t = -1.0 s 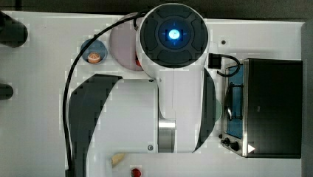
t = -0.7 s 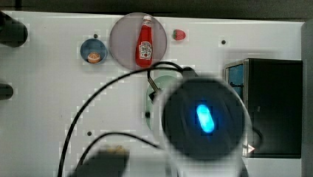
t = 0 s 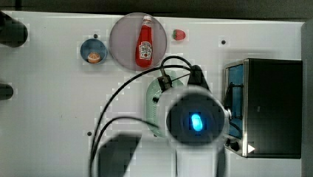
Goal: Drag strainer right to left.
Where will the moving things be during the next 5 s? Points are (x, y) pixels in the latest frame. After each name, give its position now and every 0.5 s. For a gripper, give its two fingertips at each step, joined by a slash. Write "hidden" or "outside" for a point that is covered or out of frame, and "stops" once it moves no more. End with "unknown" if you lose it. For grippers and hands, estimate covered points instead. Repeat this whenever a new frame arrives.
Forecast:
green oval strainer: (167, 106) (167, 106) (167, 106) (165, 108) (156, 106) (133, 104) (113, 104) (99, 103) (84, 102) (70, 101) (61, 101)
gripper: (177, 118)/(165, 88) (165, 131)/(161, 110) (157, 117)/(154, 97) (152, 121)/(150, 102) (142, 121)/(141, 102) (120, 118)/(118, 98) (102, 118)/(99, 98) (89, 118)/(87, 99) (70, 114)/(71, 95) (59, 116)/(59, 96) (51, 119)/(51, 99)

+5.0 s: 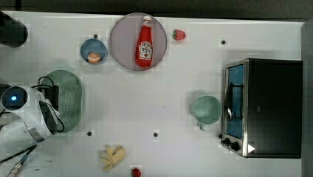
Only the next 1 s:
gripper: (50, 117)/(50, 97) (72, 121)/(66, 100) (136, 77)/(113, 44)

